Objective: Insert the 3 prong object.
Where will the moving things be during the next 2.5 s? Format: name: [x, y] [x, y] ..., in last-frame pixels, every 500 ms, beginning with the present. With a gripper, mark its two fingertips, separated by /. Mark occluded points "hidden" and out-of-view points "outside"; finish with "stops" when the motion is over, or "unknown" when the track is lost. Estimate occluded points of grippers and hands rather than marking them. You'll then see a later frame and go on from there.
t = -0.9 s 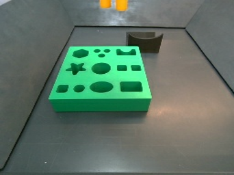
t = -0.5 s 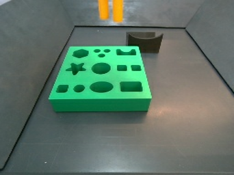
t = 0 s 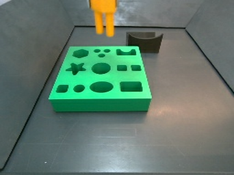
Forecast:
orange three-prong peg: [104, 14] [101, 28] [99, 34] [100, 37] [100, 41] [101, 43]
robot gripper: [90, 7]/[117, 7] [88, 27]/[113, 27] [87, 31]/[110, 33] [88, 35]/[110, 38] [89, 38]/[109, 42] [90, 39]/[109, 45]

